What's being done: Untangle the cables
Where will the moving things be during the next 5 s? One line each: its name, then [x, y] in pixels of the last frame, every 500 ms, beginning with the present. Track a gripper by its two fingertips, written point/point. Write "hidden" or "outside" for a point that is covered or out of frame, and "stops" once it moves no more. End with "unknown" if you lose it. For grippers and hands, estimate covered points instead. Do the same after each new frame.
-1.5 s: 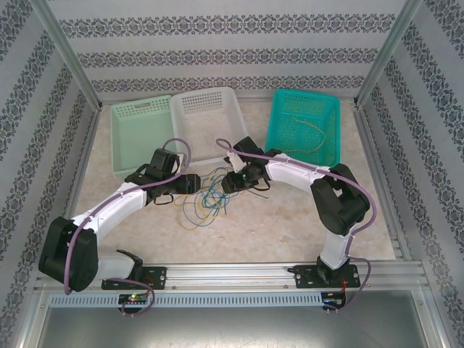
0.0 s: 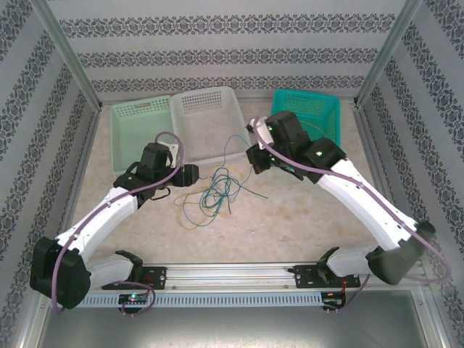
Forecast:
short blue cable: [235, 157] [228, 149] [220, 141] [188, 138] [150, 136] [141, 137] [152, 141] [154, 145] stops
yellow cable: [201, 201] [201, 201] [201, 201] [201, 201] [201, 201] [201, 201] [201, 201] [201, 201] [201, 201] [211, 190] [231, 171]
robot's left gripper: [178, 170]/[196, 171] [188, 152]/[206, 154] [198, 130]/[215, 135] [202, 123]/[202, 123] [139, 92]/[139, 92] [126, 113]/[126, 113] [122, 131]/[143, 122] [116, 135]/[140, 125] [120, 151]/[144, 140] [147, 151]/[171, 146] [176, 148]/[199, 149]
robot's right gripper: [249, 154]/[250, 154] [251, 138]/[251, 138] [234, 139]/[234, 139] [219, 143]/[229, 136] [221, 148]/[242, 139] [227, 155]/[247, 148] [237, 185]/[251, 182] [224, 212]/[237, 209] [228, 205]/[228, 205] [242, 180]/[242, 180] [256, 163]/[256, 163]

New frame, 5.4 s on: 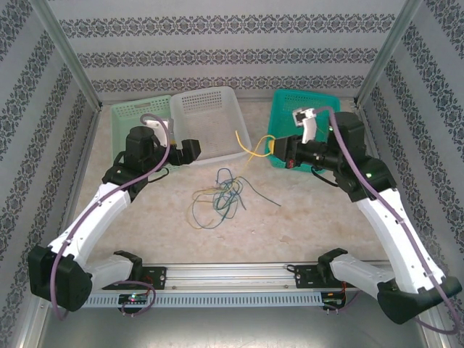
yellow cable: [246, 156] [252, 154] [258, 151] [294, 108] [301, 105] [294, 132] [291, 146] [293, 147] stops
yellow cable: [206, 204] [211, 201] [216, 199] [217, 199] [217, 199] [217, 199] [217, 199] [217, 199] [217, 202] [218, 204] [219, 197]
robot's left gripper: [176, 143]/[199, 144] [172, 143]/[195, 141] [183, 147]/[203, 143] [183, 147]/[203, 143] [181, 154]/[201, 150] [178, 157]/[199, 153] [188, 180]/[207, 180] [209, 185]/[222, 191] [213, 189]/[221, 195] [218, 191]/[218, 192] [217, 184]/[217, 184]
robot's right gripper: [270, 144]/[270, 144] [261, 162]/[261, 162] [272, 157]/[272, 157] [312, 103]/[313, 103] [313, 101]/[314, 101] [300, 126]/[300, 126] [286, 151]/[307, 157] [286, 143]/[307, 149] [281, 157]/[300, 163] [255, 181]/[273, 183] [225, 187]/[239, 189]

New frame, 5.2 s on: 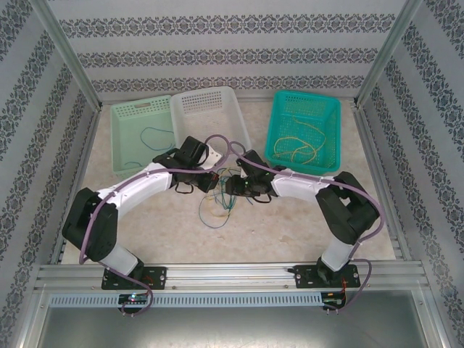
yellow cable: [220, 193] [222, 180] [219, 173] [216, 176] [215, 180] [215, 181] [215, 182] [215, 183] [214, 185] [213, 184] [209, 179]
long blue cable: [223, 199] [225, 195] [227, 193] [225, 196] [223, 200] [223, 200] [223, 202] [222, 205] stops
green cable: [230, 191] [228, 186] [225, 183] [221, 184] [217, 187] [217, 188] [217, 190] [217, 192] [217, 193] stops
robot's left gripper: [216, 183]/[216, 183] [214, 170]/[214, 170] [204, 167]/[204, 167] [206, 167]/[206, 167] [210, 172]/[210, 172] [210, 174]/[210, 174] [209, 176]/[209, 176] [209, 175]/[209, 175] [209, 173]/[209, 173] [204, 167]/[204, 167] [193, 164]/[193, 164]
robot's right gripper: [228, 189]/[237, 190] [237, 195]/[237, 195] [237, 195]/[237, 195] [235, 193]/[244, 194] [230, 175]/[239, 179] [221, 173]/[228, 179] [226, 168]/[232, 175] [217, 175]/[222, 181] [215, 186]/[215, 186] [222, 208]/[223, 208] [235, 204]/[235, 204]

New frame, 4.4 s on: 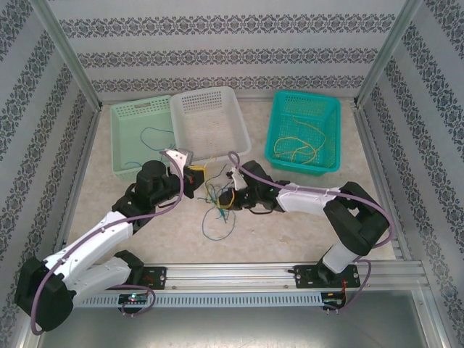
yellow cable: [214, 186] [210, 180] [206, 175] [204, 172] [203, 172] [201, 170] [194, 165] [192, 163] [202, 167] [205, 167] [207, 171]
long blue cable: [220, 211] [220, 208] [220, 206] [220, 205] [221, 205] [222, 206] [227, 209] [232, 211] stops
green cable: [217, 195] [217, 196] [217, 197] [217, 198] [219, 198] [221, 198] [229, 198] [237, 201] stops
robot's left gripper: [206, 170]/[206, 170] [194, 165]/[194, 165] [189, 161]/[189, 161] [197, 162]/[197, 162] [195, 158]/[195, 158] [191, 155]/[191, 155] [174, 151]/[174, 151] [176, 150]/[176, 150] [193, 153]/[193, 153] [198, 154]/[198, 154] [206, 162]/[206, 162]
robot's right gripper: [218, 204]/[219, 204] [234, 205]/[234, 205] [240, 204]/[251, 202] [267, 169]/[281, 171] [226, 193]/[241, 192] [206, 210]/[219, 202] [227, 210]/[227, 210] [222, 208]/[238, 201] [248, 165]/[262, 170] [234, 147]/[238, 163] [214, 138]/[213, 159]

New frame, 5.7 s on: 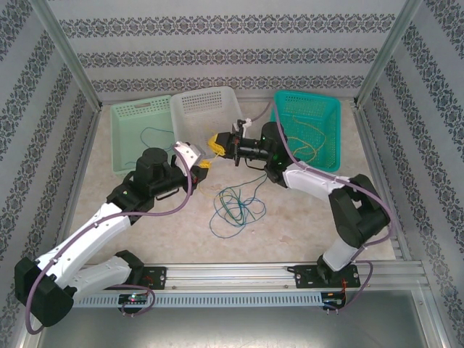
yellow cable: [211, 164] [221, 159] [232, 149] [261, 120] [272, 116] [276, 113] [276, 104] [276, 113] [275, 125] [272, 126] [273, 118]
robot's left gripper: [210, 166]/[210, 166] [227, 167]/[227, 167] [238, 176]/[238, 176] [219, 166]/[233, 177] [214, 164]/[233, 169] [228, 163]/[243, 160] [237, 157]/[247, 154] [240, 155]/[240, 155] [234, 180]/[234, 180] [230, 187]/[230, 187] [202, 172]/[222, 192]
robot's right gripper: [209, 141]/[209, 142] [213, 147]/[213, 147] [229, 154]/[229, 154] [253, 135]/[254, 135] [274, 126]/[275, 126] [268, 113]/[269, 113] [262, 106]/[262, 106] [273, 106]/[274, 106] [273, 120]/[273, 120] [268, 130]/[268, 130] [264, 132]/[265, 132]

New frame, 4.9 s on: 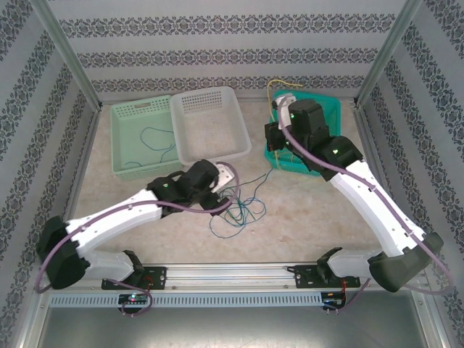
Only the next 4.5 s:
yellow cable: [276, 116] [258, 128] [242, 145] [238, 150] [234, 151] [225, 155] [224, 153] [217, 148] [247, 141] [287, 134]
robot's left gripper: [209, 177]/[226, 199] [181, 143]/[204, 148] [210, 127]/[223, 128] [210, 114]/[223, 121] [213, 129]/[226, 137] [215, 131]/[223, 137] [216, 136]/[216, 136] [199, 118]/[199, 118] [166, 104]/[180, 94] [158, 116]/[177, 108]
robot's right gripper: [268, 127]/[268, 127] [252, 150]/[253, 150] [252, 164]/[252, 164] [251, 173]/[251, 172] [247, 172]/[247, 171] [242, 177]/[242, 177] [247, 173]/[247, 172] [241, 170]/[241, 170] [256, 156]/[257, 156] [291, 123]/[292, 122]

